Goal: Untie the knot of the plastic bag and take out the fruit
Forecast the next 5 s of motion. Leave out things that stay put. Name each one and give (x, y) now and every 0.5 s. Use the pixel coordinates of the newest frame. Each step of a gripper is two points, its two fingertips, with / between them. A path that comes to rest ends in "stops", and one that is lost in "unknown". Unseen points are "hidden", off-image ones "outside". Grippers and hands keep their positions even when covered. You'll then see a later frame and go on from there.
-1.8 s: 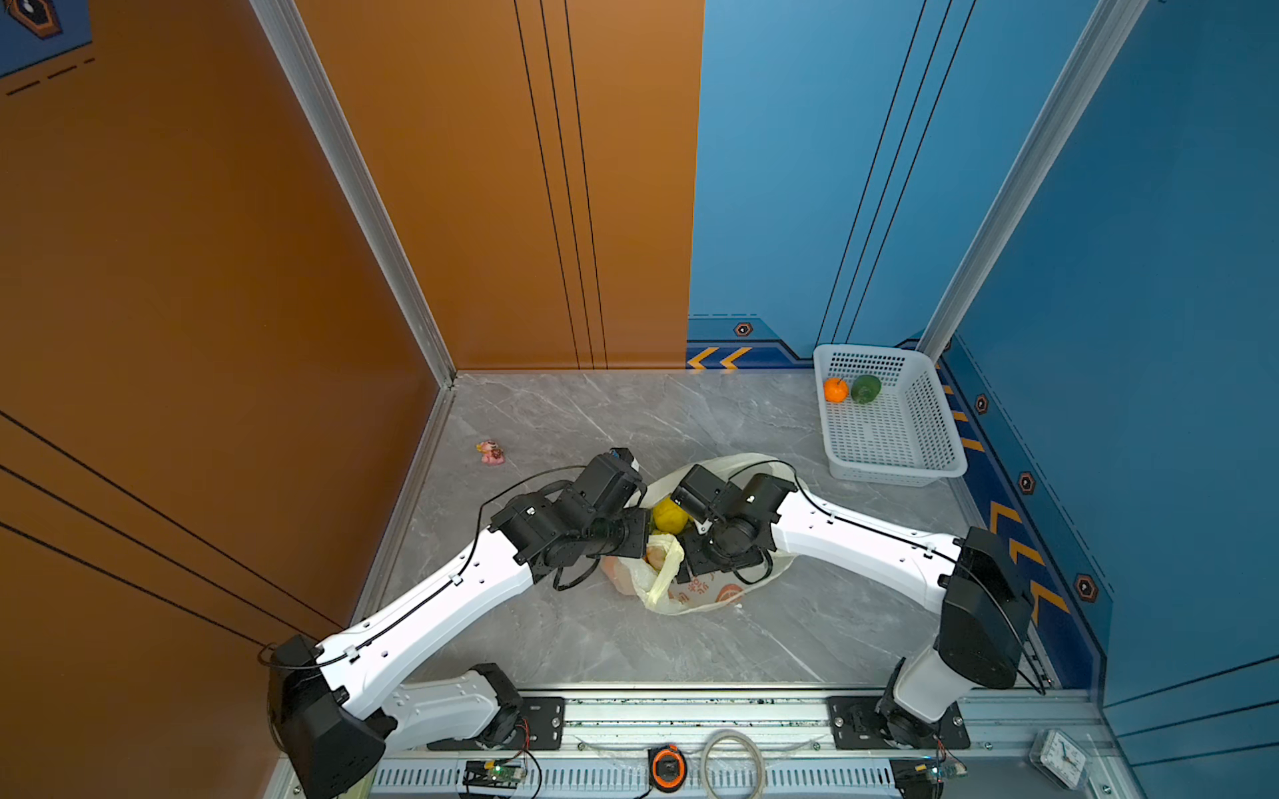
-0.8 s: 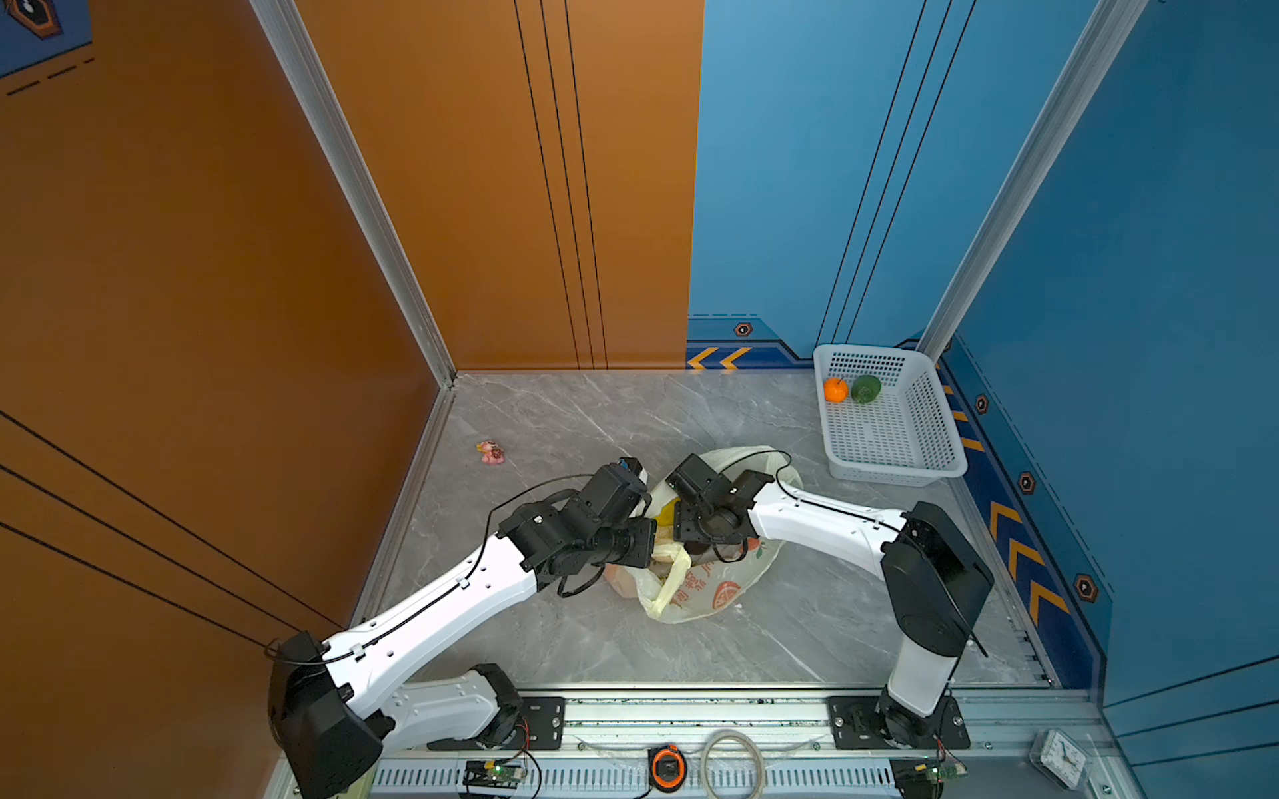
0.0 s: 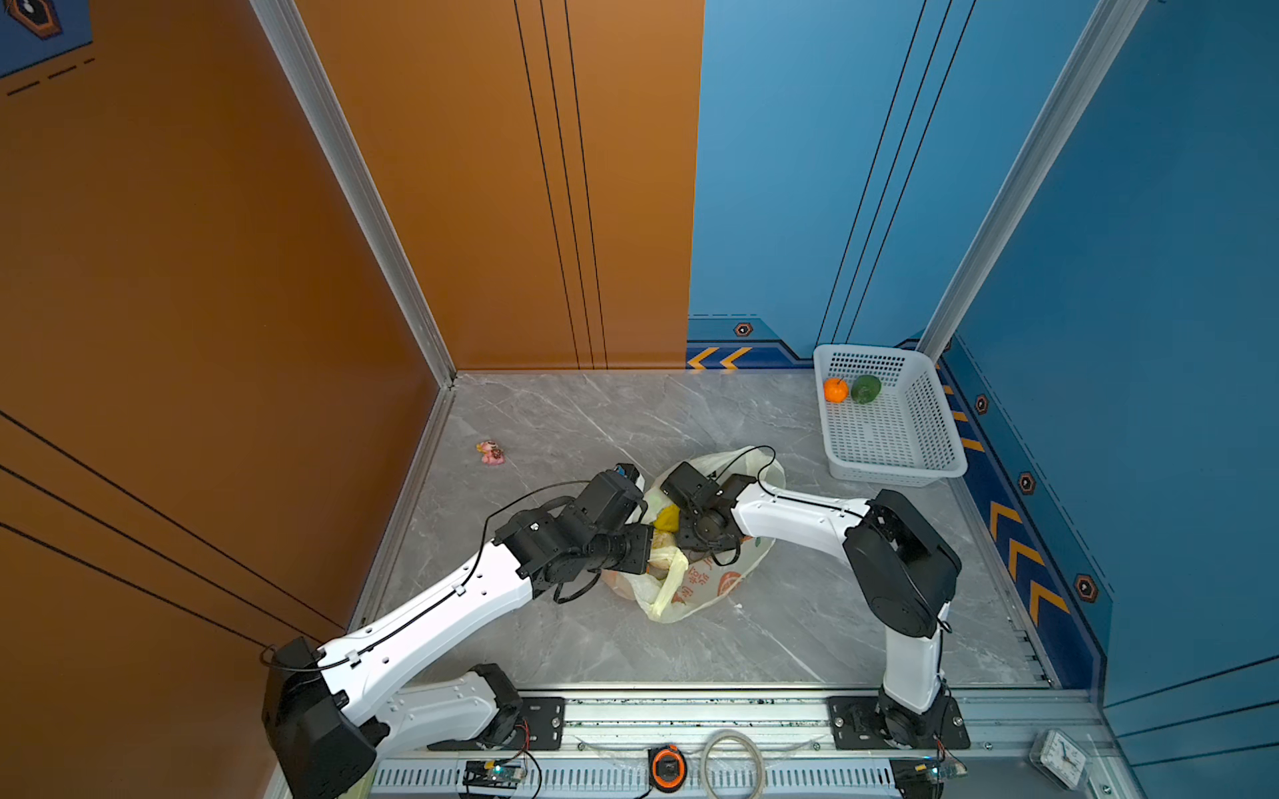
dark brown round fruit: hidden hidden (690, 531) (690, 544) (732, 499) (843, 429) (873, 417) (865, 435) (899, 453) (911, 455) (915, 455)
robot's right gripper: (688, 537)/(713, 538) (694, 534)/(718, 536) (677, 539)/(700, 539) (674, 548)/(699, 546) (720, 491)/(745, 495) (851, 410)/(873, 425) (866, 411)/(885, 424) (858, 418)/(886, 435) (844, 403)/(878, 423) (730, 477)/(768, 479) (678, 560)/(718, 544)

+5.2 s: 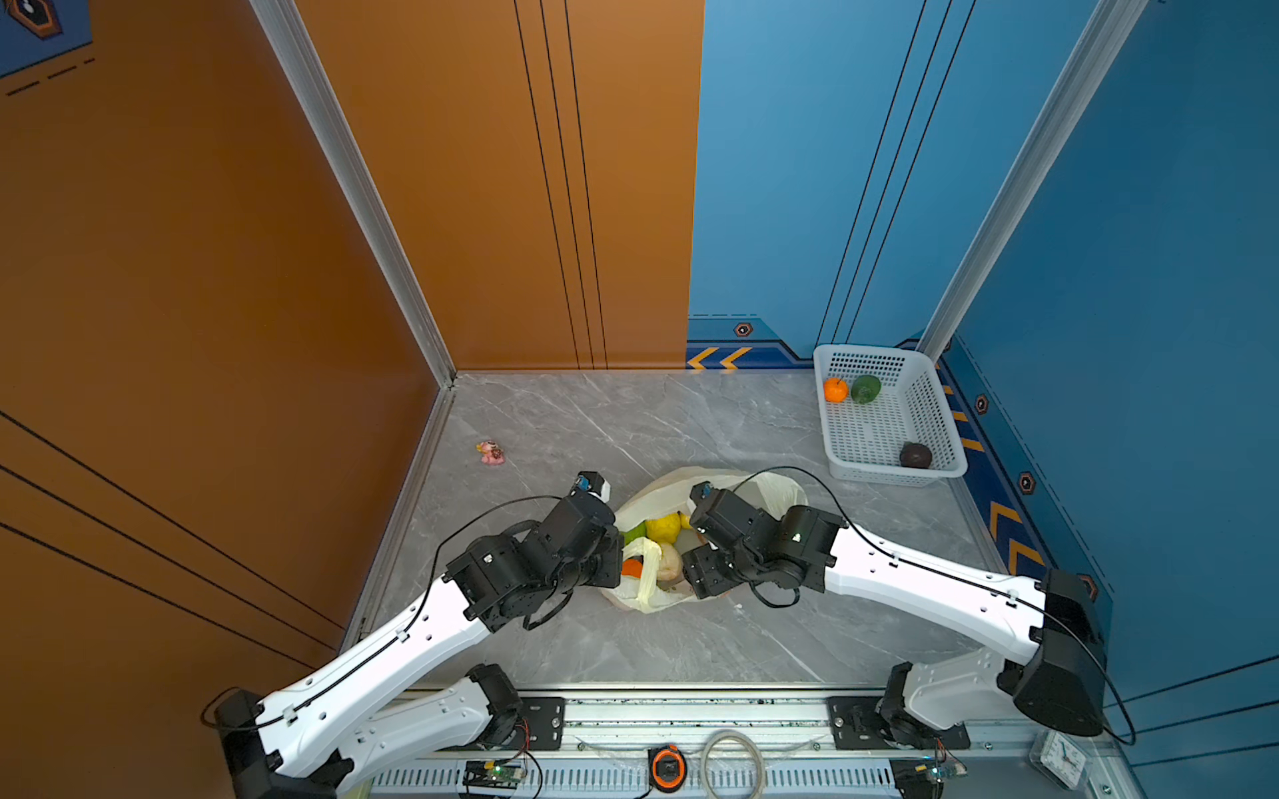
pale yellow plastic bag: (699, 537) (694, 558) stops
cream-coloured pear: (668, 565) (658, 568) (653, 569) hidden hidden hidden (659, 575) (693, 517) (801, 418) (859, 428) (863, 438)
robot's left gripper: (618, 549)/(618, 549) (617, 557)/(617, 557) (617, 567)/(617, 567) (618, 568)/(618, 568) (612, 579)/(612, 579) (607, 570)/(607, 570) stops
robot's right gripper: (685, 575)/(723, 558) (686, 639)/(723, 618) (653, 594)/(692, 583) (636, 571)/(674, 570) (640, 577)/(668, 577) (645, 584)/(673, 583) (646, 601)/(675, 595) (673, 537)/(701, 536) (789, 426)/(813, 439) (851, 427)/(874, 442) (843, 435)/(870, 451)

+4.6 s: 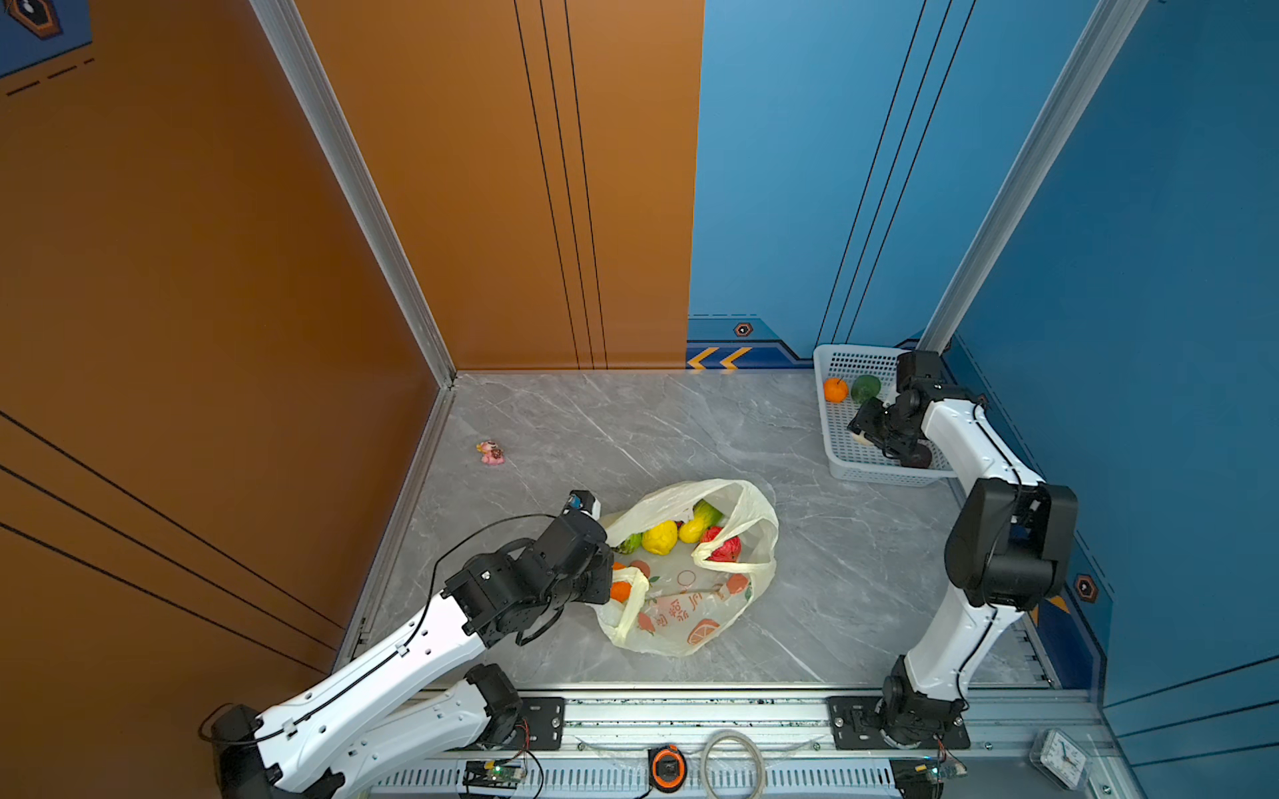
robot's right gripper: (850, 427)/(872, 441) (842, 435)/(873, 452) (838, 418)/(875, 434) (737, 449)/(777, 455) (646, 520)/(685, 516) (655, 576)/(692, 560) (675, 607)/(708, 582) (673, 605)/(706, 584) (681, 563)/(721, 548) (694, 544)/(734, 532) (696, 544)/(727, 535)

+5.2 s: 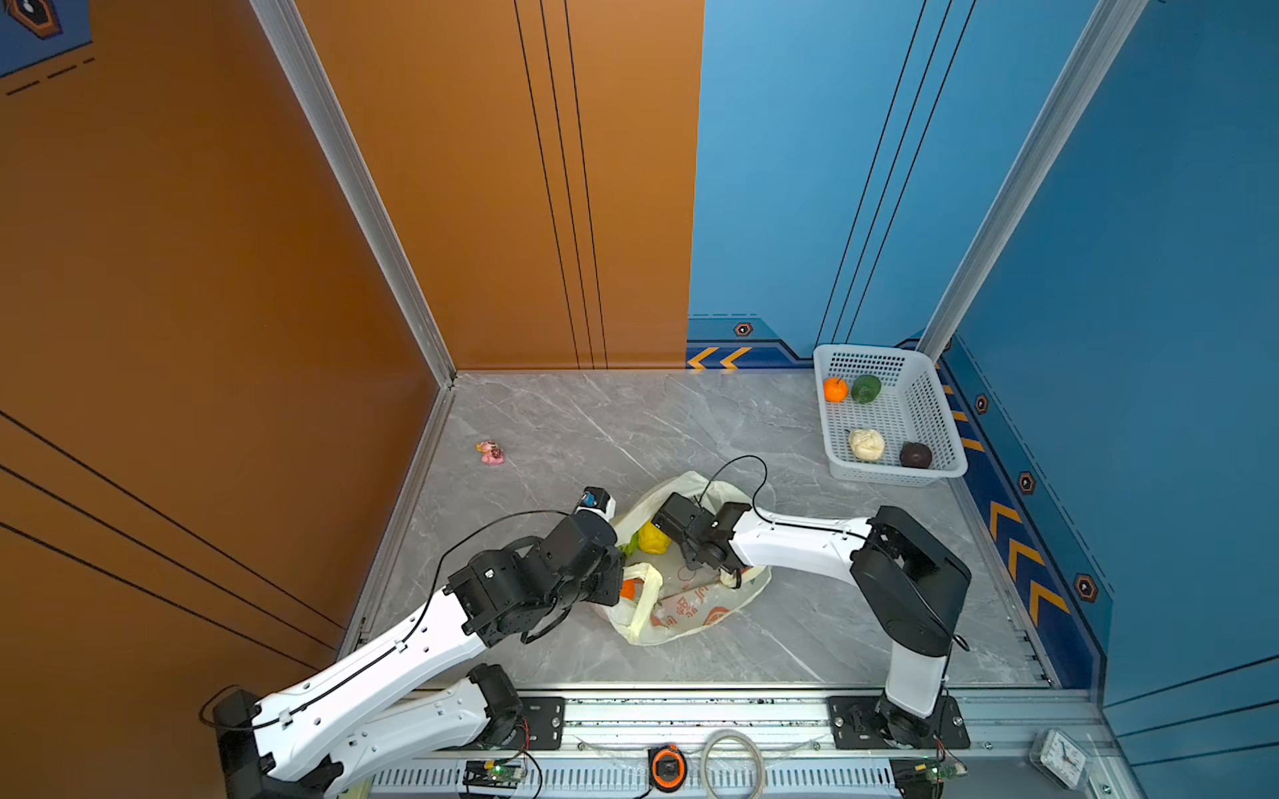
robot's right gripper: (696, 544)/(727, 534) (685, 552)/(717, 540) (670, 557)/(705, 544) (664, 548)/(700, 536) (723, 464)/(760, 466) (834, 418)/(866, 434) (846, 410)/(875, 425) (842, 414)/(870, 428) (837, 409)/(879, 428) (829, 396)/(875, 415) (726, 467)/(776, 465)

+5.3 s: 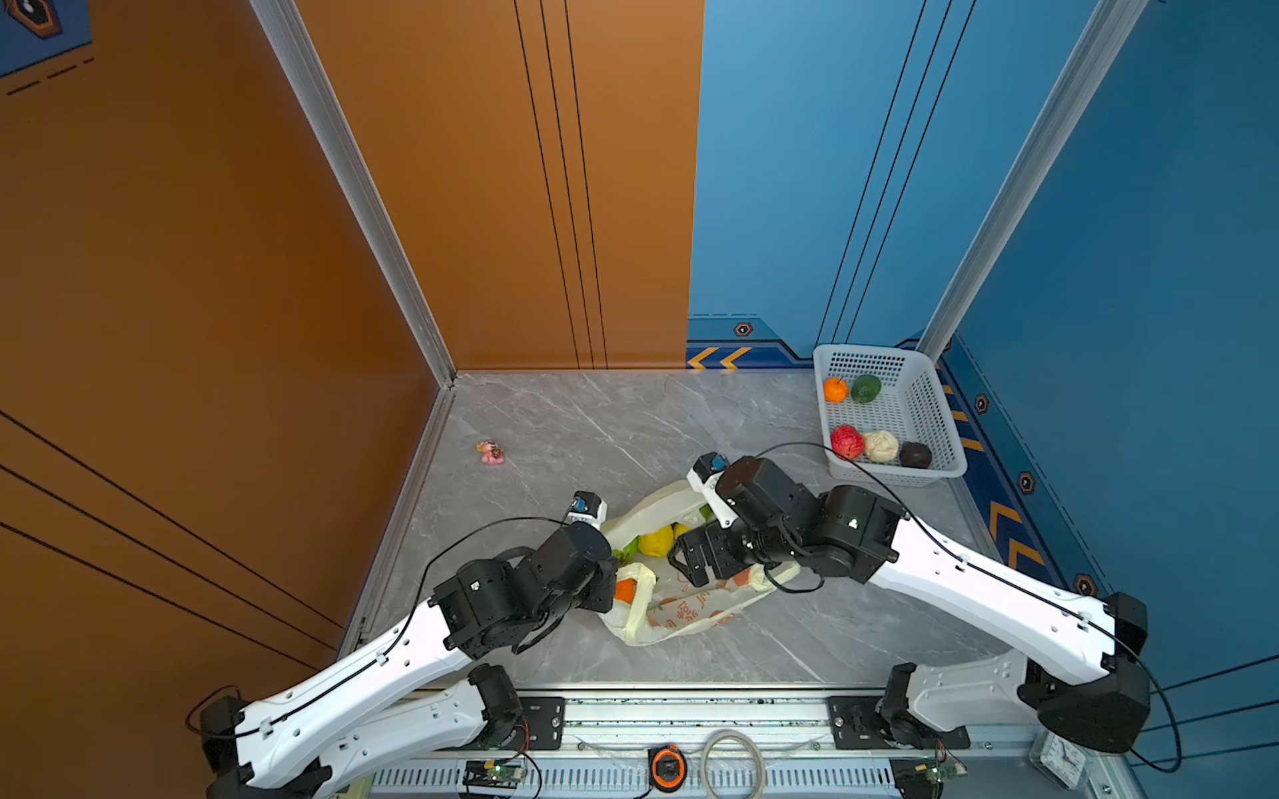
pale yellow plastic bag: (693, 561) (691, 561) (670, 595) (671, 597) (669, 597) (667, 596) (664, 594) (665, 595) (669, 589) stops
large orange: (627, 591) (626, 591) (611, 586) (610, 587) hidden hidden hidden (614, 597) (639, 609) (646, 621) (677, 563)
robot's left gripper: (612, 566)/(612, 566) (610, 569)/(611, 569) (599, 581)/(599, 581) (595, 588)/(595, 588) (597, 590)/(597, 590) (598, 591)/(598, 591) (596, 596)/(596, 596) (594, 595)/(594, 595) (593, 587)/(593, 587) (595, 576)/(595, 576) (597, 571)/(597, 571)
robot's right gripper: (671, 559)/(719, 537) (665, 619)/(707, 593) (641, 688)/(681, 655) (620, 616)/(664, 609) (591, 592)/(626, 597) (581, 593)/(615, 600) (584, 595)/(601, 599) (599, 596)/(617, 599) (627, 603)/(647, 603) (638, 609)/(660, 604) (662, 578)/(685, 574)

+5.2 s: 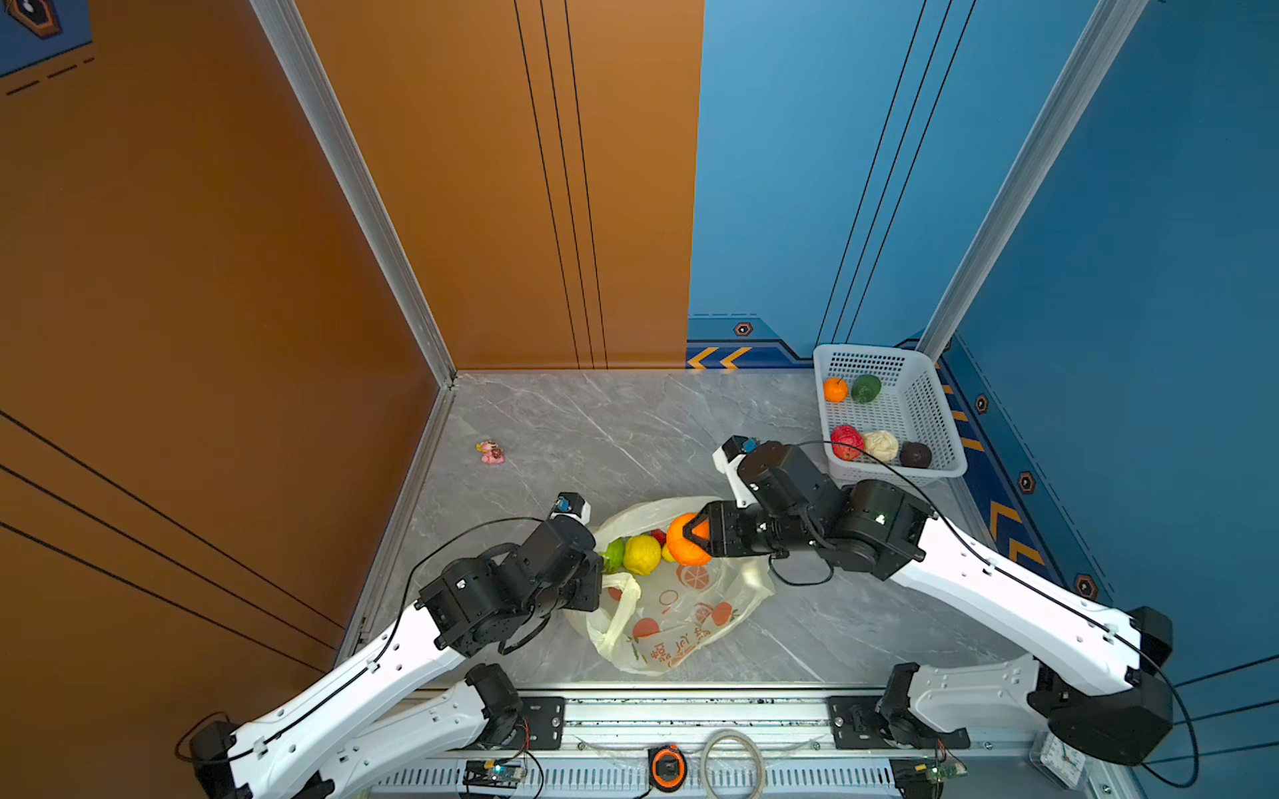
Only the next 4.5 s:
large orange: (690, 539) (804, 443) (857, 415) (861, 401) (850, 409) (841, 415) stops
robot's right gripper: (688, 533)/(710, 533) (817, 431)/(834, 443) (860, 400)/(876, 413) (862, 392)/(883, 407) (867, 381)/(896, 399) (783, 416)/(818, 426) (659, 513)/(694, 508) (644, 581)/(675, 570) (667, 618)/(696, 598) (630, 588)/(666, 574)

